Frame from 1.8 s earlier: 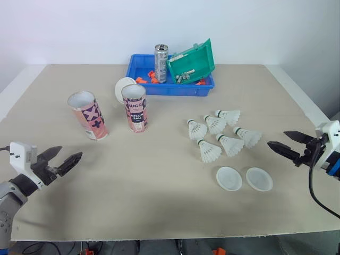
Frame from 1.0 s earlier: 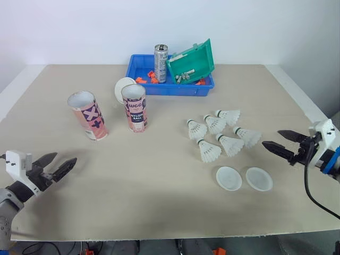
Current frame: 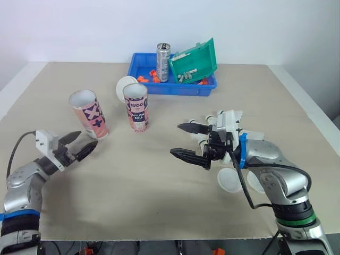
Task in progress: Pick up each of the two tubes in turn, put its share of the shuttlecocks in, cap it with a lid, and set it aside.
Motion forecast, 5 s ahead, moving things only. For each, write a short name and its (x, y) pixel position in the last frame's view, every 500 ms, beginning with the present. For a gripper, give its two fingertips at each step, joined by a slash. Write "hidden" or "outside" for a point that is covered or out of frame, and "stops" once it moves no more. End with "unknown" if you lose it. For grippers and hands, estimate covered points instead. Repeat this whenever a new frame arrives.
pink shuttlecock tube: (90, 115) (96, 111) (101, 108) (102, 112) (113, 148) (120, 158) (124, 160) (126, 160) (127, 160) (128, 159) (129, 159)
pink shuttlecock tube: (137, 108) (139, 107) (140, 107) (140, 107) (141, 107) (143, 108) (145, 110) (146, 110) (147, 110) (149, 109) (150, 109)
white shuttlecock: (209, 151) (211, 151) (212, 151) (212, 151) (212, 151) (214, 152) (214, 152) (211, 147) (191, 141) (160, 141) (146, 151)
white shuttlecock: (198, 130) (199, 130) (201, 131) (201, 131) (201, 131) (202, 131) (203, 132) (205, 132) (206, 132) stops
white shuttlecock: hidden hidden hidden hidden (234, 147) (236, 147) (237, 148) (238, 149) (239, 149) hidden (243, 151)
translucent white round lid: (230, 180) (231, 181) (232, 182) (233, 182) (233, 181) (234, 182) (235, 183) (236, 183) (238, 184) stops
left gripper: (81, 132)/(98, 141) (90, 125)/(106, 133) (98, 118)/(115, 124) (99, 120)/(115, 128) (108, 149)/(113, 166) (114, 156)/(114, 176) (118, 156)/(117, 177) (120, 157)/(118, 177) (121, 157)/(120, 177) (123, 157)/(121, 177) (124, 156)/(123, 176)
right gripper: (170, 151)/(177, 126) (168, 150)/(177, 124) (167, 149)/(177, 123) (173, 150)/(184, 124) (191, 174)/(203, 152) (196, 171)/(213, 156) (199, 161)/(218, 153) (204, 156)/(216, 153) (193, 152)/(201, 149) (168, 153)/(173, 146) (163, 157)/(162, 141)

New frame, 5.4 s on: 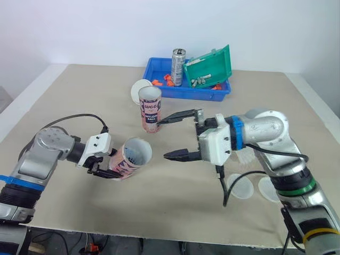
white shuttlecock: hidden (209, 134) (209, 134) (204, 129) (184, 123) (161, 137) (143, 152) (135, 156) (137, 155) stops
right gripper: (164, 156)/(157, 123) (185, 146)/(200, 129) (188, 143)/(207, 133) (193, 136)/(204, 132) (186, 132)/(192, 129) (169, 147)/(174, 141) (162, 157)/(159, 143) (181, 151)/(183, 130) (225, 143)/(237, 135) (235, 161)/(249, 155) (236, 162)/(251, 157)

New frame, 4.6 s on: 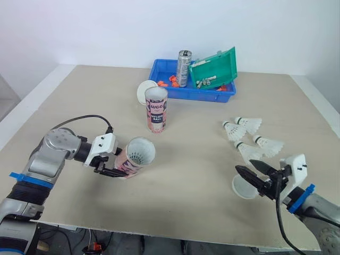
pink shuttlecock tube: (135, 158) (135, 158) (135, 159) (137, 158) (138, 156) (139, 154) (142, 150) (142, 149) (139, 150) (142, 146) (163, 138)
white shuttlecock: (249, 152) (250, 152) (244, 147) (195, 138) (158, 143) (152, 147) (149, 145) (147, 144) hidden (146, 140) (164, 129)
left gripper: (130, 155)/(129, 175) (130, 155)/(129, 176) (130, 155)/(129, 176) (133, 154)/(130, 174) (134, 154)/(132, 173) (135, 152)/(133, 171) (137, 148)/(134, 168) (137, 147)/(134, 166) (135, 147)/(133, 165) (137, 146)/(135, 164) (161, 140)/(165, 160)
right gripper: (235, 166)/(249, 160) (236, 161)/(251, 156) (239, 156)/(249, 154) (198, 148)/(206, 143) (168, 152)/(170, 144) (162, 150)/(161, 143) (158, 138)/(157, 133) (149, 151)/(148, 148) (138, 154)/(137, 150) (168, 125)/(168, 121) (237, 162)/(228, 140)

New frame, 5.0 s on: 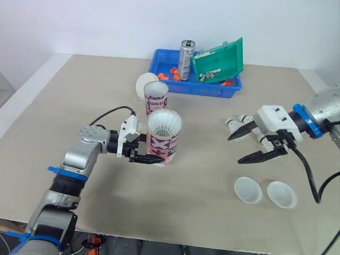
pink shuttlecock tube: (163, 138) (183, 162) (183, 163) (181, 162) (179, 162) stops
pink shuttlecock tube: (157, 105) (158, 106) (157, 106) (156, 106) (154, 107) (153, 107) (152, 107) stops
white shuttlecock: (164, 129) (183, 154) (183, 156) (182, 155) (180, 155) (180, 155) (179, 155) (179, 155) hidden hidden hidden
translucent white round lid: (248, 190) (248, 187) (246, 185) (223, 164) (199, 143) (185, 146) (182, 145) (182, 147) (184, 151) (182, 151) (178, 150)
left gripper: (161, 140)/(165, 160) (182, 164)/(186, 183) (181, 163)/(184, 182) (179, 163)/(181, 181) (178, 162)/(179, 181) (178, 162)/(179, 181) (177, 162)/(178, 182) stops
right gripper: (237, 162)/(228, 140) (248, 186)/(239, 165) (241, 184)/(235, 169) (216, 158)/(212, 147) (191, 131)/(189, 126) (175, 134)/(173, 131) (173, 134)/(171, 131) (172, 137)/(170, 133) (173, 143)/(171, 139) (174, 139)/(168, 127) (177, 135)/(173, 127)

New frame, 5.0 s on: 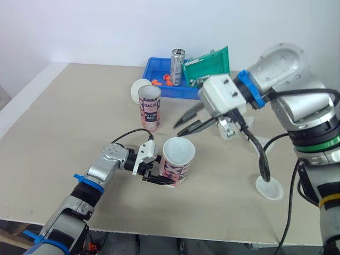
pink shuttlecock tube: (177, 162) (176, 162) (174, 163) (174, 162) (174, 160) (176, 159) (171, 157) (166, 155) (227, 125) (311, 93) (322, 121)
translucent white round lid: (178, 150) (178, 150) (176, 151) (175, 150) (176, 148) (178, 146) (172, 144) (167, 142) (236, 109) (329, 72) (338, 103)
left gripper: (175, 163)/(176, 183) (174, 163)/(175, 182) (173, 163)/(174, 182) (172, 161)/(172, 187) (163, 162)/(161, 187) (146, 152)/(144, 177) (136, 144)/(137, 170) (138, 143)/(140, 170) (159, 135)/(163, 161) (184, 126)/(190, 151) (188, 128)/(194, 151)
right gripper: (177, 135)/(173, 127) (177, 152)/(175, 149) (166, 140)/(164, 137) (190, 154)/(187, 132) (197, 167)/(197, 139) (185, 176)/(187, 149) (170, 177)/(174, 150) (163, 173)/(168, 150) (217, 140)/(225, 126) (292, 105)/(304, 99) (305, 132)/(319, 127)

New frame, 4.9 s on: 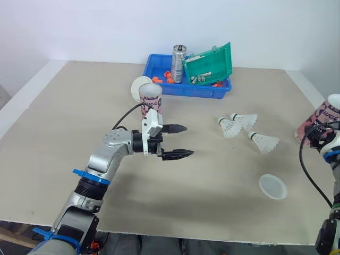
pink shuttlecock tube: (322, 121) (321, 123) (320, 125) (321, 128) stops
pink shuttlecock tube: (151, 107) (151, 107) (151, 107) (153, 107) (155, 106) (156, 105) (156, 105) (156, 105) (157, 105) (156, 110) (147, 129)
translucent white round lid: (338, 103) (337, 105) (336, 108) (337, 110) stops
left gripper: (188, 129)/(194, 152) (188, 125)/(194, 149) (189, 121)/(195, 146) (168, 121)/(178, 140) (142, 123)/(156, 135) (138, 120)/(152, 130) (146, 116)/(160, 126) (150, 114)/(164, 124) (153, 112)/(165, 121) (154, 116)/(159, 129) (144, 131)/(145, 147)
right gripper: (305, 130)/(318, 125) (305, 140)/(324, 134) (305, 149)/(331, 143) (265, 151)/(287, 140) (215, 151)/(231, 134) (196, 152)/(211, 132) (198, 153)/(214, 132) (199, 151)/(216, 130) (202, 150)/(220, 130) (215, 144)/(235, 131) (214, 138)/(234, 129)

